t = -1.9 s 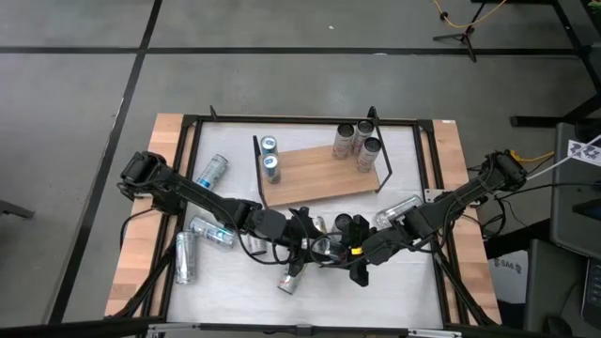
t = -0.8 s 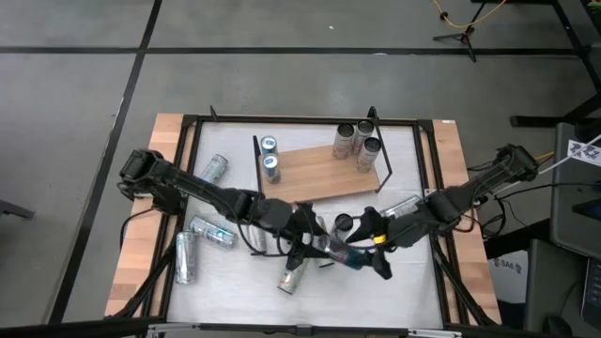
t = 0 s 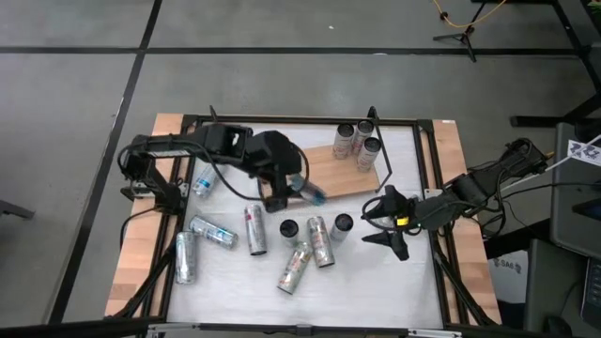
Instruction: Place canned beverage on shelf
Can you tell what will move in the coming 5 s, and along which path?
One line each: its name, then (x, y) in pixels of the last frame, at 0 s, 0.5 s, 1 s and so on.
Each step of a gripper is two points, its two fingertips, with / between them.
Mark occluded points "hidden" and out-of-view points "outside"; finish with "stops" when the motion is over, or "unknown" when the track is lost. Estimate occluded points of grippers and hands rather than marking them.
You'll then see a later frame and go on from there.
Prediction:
silver and blue can: (306, 189) hidden hidden (273, 189) (273, 189) (273, 189) (273, 189) (273, 189) hidden hidden hidden
robot's left gripper: (299, 178)/(299, 194) (277, 179)/(279, 193) (272, 180)/(274, 194) (272, 179)/(275, 194) (272, 177)/(274, 193) (272, 176)/(275, 192) (278, 171)/(281, 188) (285, 168)/(287, 186) (286, 183)/(287, 201) (278, 183)/(276, 203) (255, 191)/(254, 212)

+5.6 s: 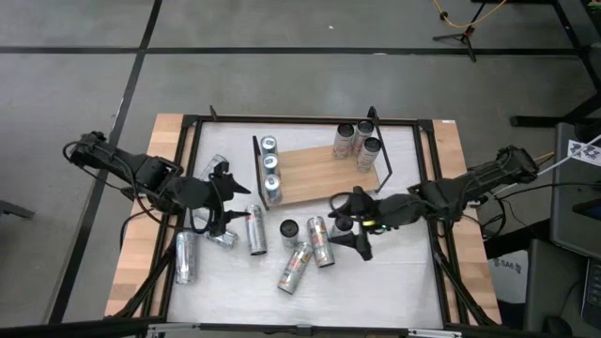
robot's right gripper: (327, 240)/(327, 217) (314, 234)/(319, 212) (314, 231)/(319, 210) (305, 229)/(309, 208) (285, 226)/(294, 206) (275, 228)/(290, 211) (276, 229)/(292, 214) (277, 235)/(293, 220) (281, 236)/(294, 222) (283, 236)/(293, 222) (289, 231)/(298, 216)

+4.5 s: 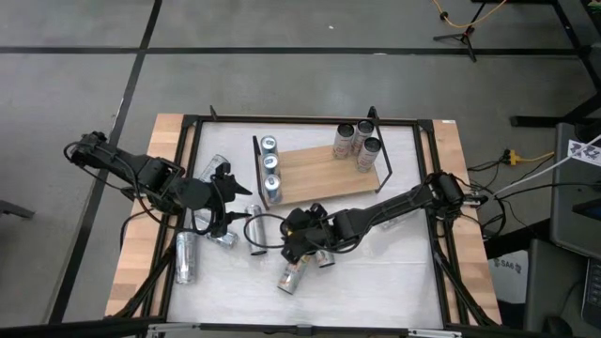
silver can with black top: (289, 233) (294, 228) (307, 205) (314, 191) (315, 185) (317, 179) (317, 177) (317, 177) (319, 176) (318, 170) (317, 169)
robot's right gripper: (283, 236)/(293, 222) (289, 231)/(298, 216) (306, 210)/(312, 192) (313, 194)/(312, 176) (317, 178)/(313, 163) (318, 183)/(313, 168) (319, 183)/(314, 169) (319, 183)/(314, 168) (319, 183)/(314, 166) (321, 176)/(318, 153) (321, 173)/(319, 150)

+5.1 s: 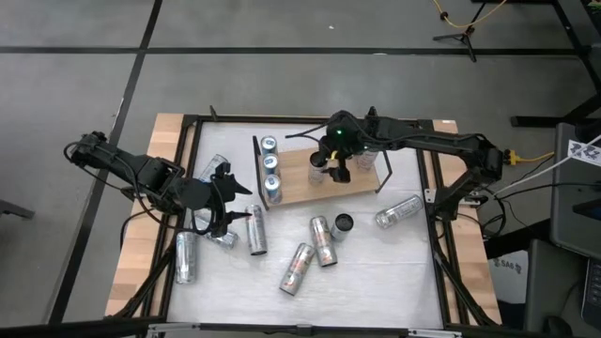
silver can with black top: (317, 169) (317, 169) (317, 169) (317, 169) (317, 169) (334, 167) (346, 169) (349, 162) (349, 159) stops
robot's right gripper: (321, 172)/(320, 148) (316, 168)/(316, 144) (315, 171)/(315, 148) (314, 173)/(314, 151) (314, 171)/(313, 157) (331, 168)/(331, 153) (341, 170)/(341, 155) (346, 165)/(349, 150) (345, 160)/(347, 145) stops

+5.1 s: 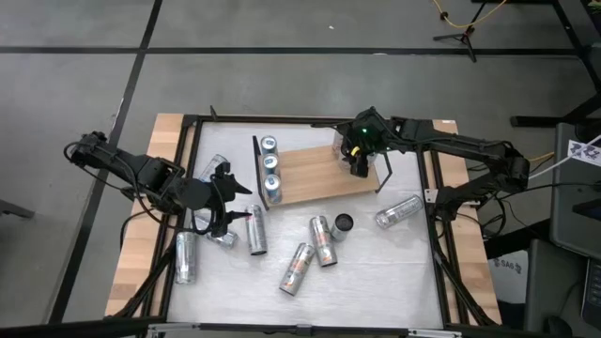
robot's right gripper: (343, 158)/(346, 143) (343, 161)/(346, 142) (343, 161)/(347, 140) (349, 157)/(352, 136) (350, 174)/(350, 153) (346, 202)/(343, 180) (355, 230)/(350, 207) (377, 232)/(372, 208) (391, 230)/(388, 208) (400, 226)/(397, 205) (399, 225)/(401, 204)

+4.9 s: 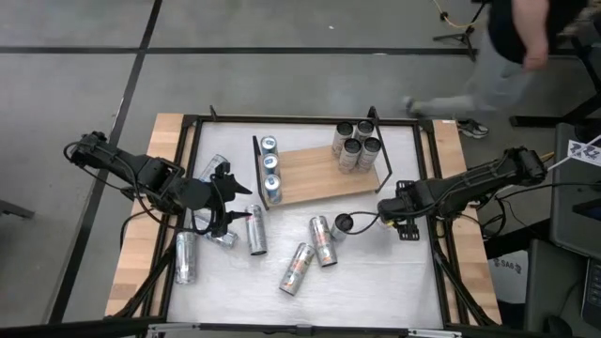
shiny silver can: hidden (398, 212) hidden hidden (398, 211) (397, 211) hidden (395, 216) (395, 218) (394, 220) (391, 223)
robot's right gripper: (400, 226)/(399, 205) (392, 221)/(408, 208) (379, 221)/(397, 214) (385, 206)/(404, 216) (399, 199)/(418, 211) (400, 198)/(418, 209) (390, 208)/(409, 217) (386, 218)/(407, 215) (389, 224)/(404, 210) (383, 225)/(398, 211) (374, 224)/(388, 210)

